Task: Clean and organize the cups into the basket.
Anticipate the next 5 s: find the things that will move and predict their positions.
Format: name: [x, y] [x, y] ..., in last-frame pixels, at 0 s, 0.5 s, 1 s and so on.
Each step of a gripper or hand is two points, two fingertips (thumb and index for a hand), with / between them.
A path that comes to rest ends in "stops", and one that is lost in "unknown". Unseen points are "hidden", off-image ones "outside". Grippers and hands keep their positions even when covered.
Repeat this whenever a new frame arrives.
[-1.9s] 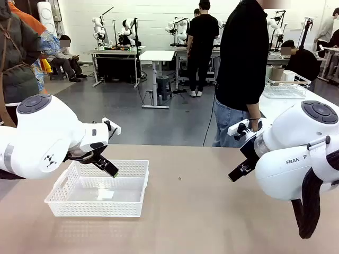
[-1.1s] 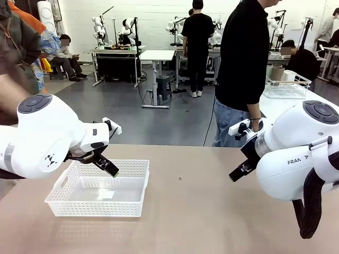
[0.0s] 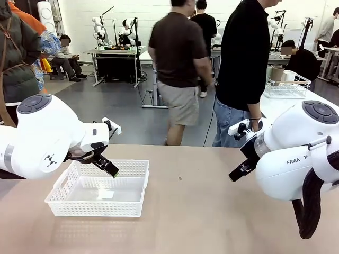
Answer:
brown cup: [276, 76] [276, 76] [276, 76] [276, 76] [276, 76] hidden hidden hidden [277, 63] [277, 67] [275, 67]
blue cloth: hidden hidden hidden hidden [309, 115] [309, 115] [303, 98] [298, 81] [295, 72] [297, 76] [296, 72]
hand on the right: [254, 138]/[257, 144] [254, 138]/[257, 144] [252, 137]/[258, 143] [253, 137]/[260, 142] [280, 108]/[288, 110] [317, 117]/[325, 115] [307, 93]/[314, 93] [297, 69]/[303, 70] [290, 55]/[295, 57] [289, 55]/[295, 58] [288, 52]/[293, 53]
robot's left gripper: [115, 175]/[98, 163] [98, 178]/[83, 163] [78, 177]/[65, 158] [77, 177]/[63, 158] [77, 170]/[64, 162] [49, 138]/[48, 150] [11, 136]/[8, 153] outside outside stops
robot's right gripper: [250, 166]/[232, 178] [261, 160]/[243, 174] [302, 185]/[285, 205] [302, 186]/[286, 207] [303, 179]/[288, 186] [310, 171]/[310, 160] outside outside outside outside outside

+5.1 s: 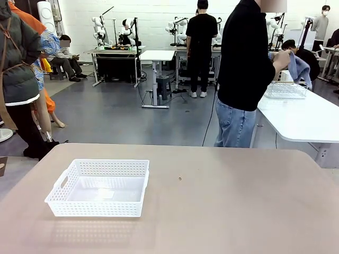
brown cup: [275, 66] [273, 56] [272, 70] [284, 81] [279, 153] [275, 174] [272, 177] [269, 181] stops
blue cloth: [296, 69] [288, 79] [277, 87] [277, 90] [280, 93] [276, 91] [272, 87] [267, 83] [268, 83] [270, 84] [275, 85]
hand on the right: [287, 51]/[291, 51] [299, 53]/[305, 58] [292, 54]/[297, 60] [291, 70]/[301, 77] [278, 137]/[294, 134] [274, 129]/[288, 126] [273, 99]/[283, 100] [272, 69]/[278, 73] [275, 65]/[280, 69] [278, 67]/[284, 70] [284, 67]/[291, 71]
hand on the left: outside [279, 55]/[284, 53] [275, 55]/[282, 54] [277, 64]/[285, 65] [282, 71]/[286, 76] [279, 70]/[282, 73] [273, 66]/[277, 67] [268, 63]/[272, 60] [270, 63]/[275, 60] [274, 64]/[279, 61] [280, 66]/[287, 63]
robot's left gripper: outside outside outside outside outside outside outside outside outside [38, 144]/[18, 141] [63, 158]/[43, 152]
robot's right gripper: outside outside outside outside outside outside outside outside outside [335, 185]/outside [337, 183]/outside

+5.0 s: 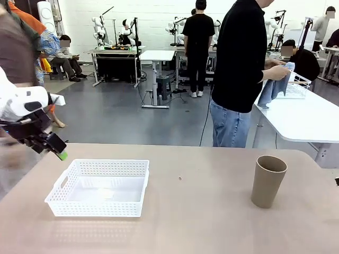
blue cloth: [275, 85] [278, 86] [282, 85] [285, 82] [289, 79] [289, 77] [287, 74] [285, 71] [284, 71] [286, 72] [286, 73]
hand on the right: [284, 67]/[291, 71] [286, 66]/[288, 72] [292, 64]/[292, 71] [289, 61]/[293, 68] [286, 57]/[294, 65] [284, 57]/[293, 63] [283, 58]/[291, 63] [283, 59]/[289, 63] [281, 61]/[288, 65] [284, 62]/[291, 66] [284, 62]/[291, 66]
hand on the left: [280, 66]/[287, 63] [276, 67]/[282, 65] [275, 66]/[280, 63] [275, 62]/[281, 59] [275, 58]/[282, 55] [274, 56]/[280, 53] [272, 57]/[278, 53] [270, 57]/[276, 53] [270, 57]/[277, 53] stops
robot's left gripper: [63, 158]/[43, 152] [66, 160]/[45, 153] [66, 160]/[45, 153] [66, 160]/[45, 153] [66, 160]/[45, 153] [66, 160]/[45, 153] [66, 176]/[46, 171] [66, 196]/[43, 192] [71, 194]/[46, 188] [72, 194]/[48, 188] [67, 200]/[41, 193]
robot's right gripper: [337, 183]/outside [336, 182]/outside [319, 172]/outside [309, 180]/[327, 202] [302, 185]/[317, 207] [304, 185]/[318, 207] [295, 183]/[309, 204] [284, 179]/[295, 199] [283, 179]/[295, 198] [283, 179]/[295, 198] [280, 178]/[291, 197]

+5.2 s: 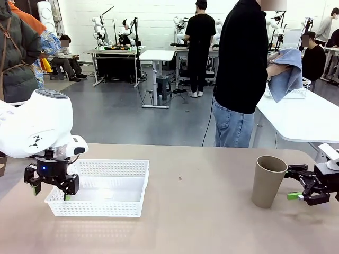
white plastic basket: [101, 188] [101, 188] [101, 188] [101, 188] [101, 188] [101, 188] [101, 188] [101, 188] [101, 188] [102, 187] [110, 186]
brown cup: [269, 182] [269, 182] [268, 181] [267, 181] [266, 180] [265, 180] [265, 180] [265, 180] [264, 180] [264, 180] [269, 170]
robot's left gripper: [65, 202]/[38, 194] [65, 204]/[39, 195] [69, 205]/[44, 195] [69, 205]/[43, 195] [67, 204]/[39, 196] [66, 207]/[37, 205] [68, 205]/[38, 206] [66, 204]/[49, 205] [66, 205]/[50, 205] [59, 207]/[57, 207] [59, 207]/[57, 207]
robot's right gripper: [277, 177]/[287, 196] [270, 178]/[279, 197] [266, 179]/[275, 196] [260, 178]/[269, 195] [257, 179]/[266, 196] [254, 179]/[263, 196] [252, 179]/[261, 196] [251, 187]/[252, 188] [251, 182]/[256, 193] [250, 182]/[257, 193] [251, 185]/[254, 190]

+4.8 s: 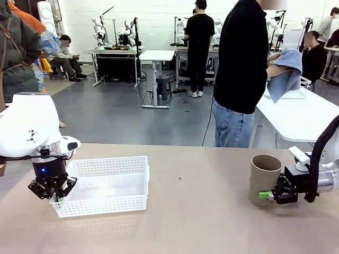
white plastic basket: [103, 187] [121, 186] [139, 185] [155, 184] [162, 184] [168, 185] [172, 185] stops
brown cup: [264, 180] [276, 156] [288, 132] [297, 114] [296, 115] [294, 117] [276, 123] [232, 136] [212, 145] [209, 152] [206, 158]
robot's left gripper: [59, 207]/[57, 207] [64, 205]/[63, 205] [92, 192]/[90, 191] [114, 195]/[112, 195] [127, 194]/[125, 194] stops
robot's right gripper: [251, 187]/[252, 188] [254, 176]/[262, 192] [271, 138]/[277, 152] [277, 116]/[284, 126] [277, 117]/[283, 128] [277, 117]/[283, 128] [262, 124]/[267, 138] [217, 130]/[217, 146] [216, 158]/[217, 174] [208, 162]/[209, 176] [209, 160]/[211, 175]

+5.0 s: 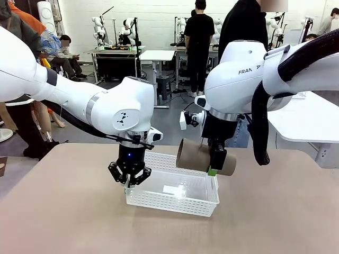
brown cup: [206, 158] [198, 161] [194, 173] [190, 178] [189, 184] [188, 188] stops
pale green cup: hidden hidden hidden hidden hidden hidden hidden hidden [276, 66] [279, 77] [295, 89]
blue cloth: hidden hidden hidden hidden hidden [288, 74] [288, 75] [287, 77] [284, 79] [281, 81] [275, 89]
hand on the right: outside outside outside outside outside [289, 62]/[294, 66] [291, 60]/[296, 65] [294, 57]/[297, 65] [294, 56]/[298, 65] [288, 65]/[295, 69] [296, 79]/[306, 85]
hand on the left: outside outside outside outside outside outside outside outside [268, 63]/[273, 60] [269, 65]/[276, 64] [277, 69]/[287, 70]
robot's right gripper: [209, 160]/[211, 175] [201, 164]/[201, 178] [196, 176]/[197, 190] [192, 181]/[193, 195] [189, 188]/[190, 200] [188, 187]/[188, 200] [190, 183]/[191, 196] [227, 145]/[233, 159] [280, 147]/[295, 165] [311, 154]/[325, 168] [311, 154]/[324, 167]

